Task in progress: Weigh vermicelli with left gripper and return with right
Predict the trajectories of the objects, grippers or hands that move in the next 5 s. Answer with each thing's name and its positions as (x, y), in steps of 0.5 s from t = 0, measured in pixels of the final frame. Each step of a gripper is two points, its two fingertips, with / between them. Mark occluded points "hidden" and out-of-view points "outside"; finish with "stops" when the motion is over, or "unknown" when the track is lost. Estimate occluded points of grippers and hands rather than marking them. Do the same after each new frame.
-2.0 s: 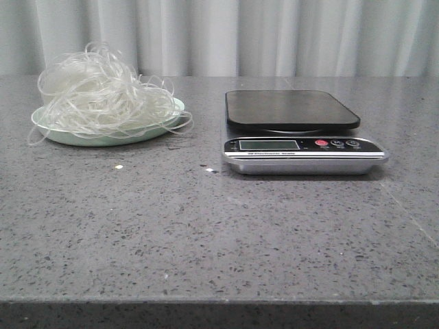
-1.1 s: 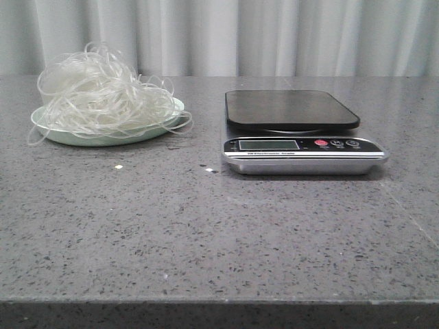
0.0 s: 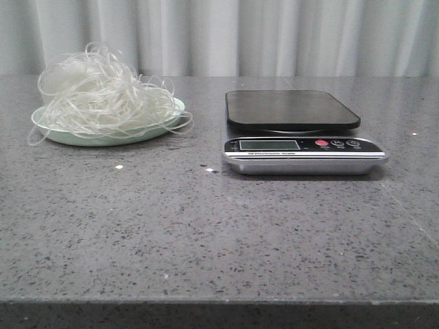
white vermicelli bundle: (104, 96) (104, 96) (104, 96) (105, 96) (106, 97) (107, 97) (126, 46) (207, 9) (258, 35) (294, 65) (298, 72)
left gripper: outside outside outside (59, 68)/(56, 17) (81, 92)/(81, 54) (84, 92)/(86, 76) (100, 16)/(106, 7) outside outside (280, 48)/(284, 37) (281, 55)/(278, 37)

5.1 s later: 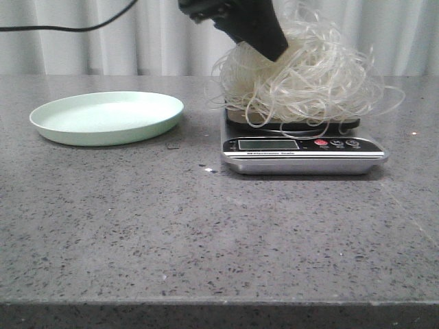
white vermicelli bundle: (299, 74) (302, 77) (302, 77) (302, 77) (302, 77) (302, 77) (302, 77) (301, 80) (301, 83) stops
left gripper: (281, 56)/(276, 37) (206, 9)/(182, 7) outside outside outside outside outside outside outside outside outside
right gripper: outside outside outside outside outside outside outside outside outside (281, 94)/(305, 80) (283, 93)/(297, 84)

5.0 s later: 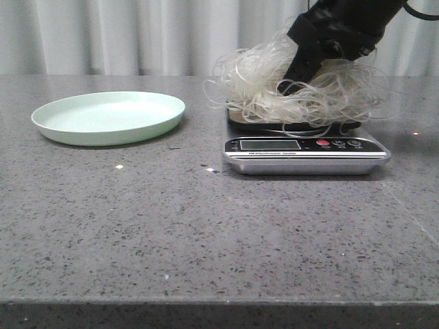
white vermicelli bundle: (298, 82) (303, 38) hidden (104, 15) (96, 63) (95, 74) (95, 84) (98, 90) stops
right gripper: (283, 93)/(296, 84) (287, 14)/(299, 9) outside outside (78, 48)/(95, 43) (76, 49)/(94, 43) (81, 53)/(126, 41) outside outside outside outside

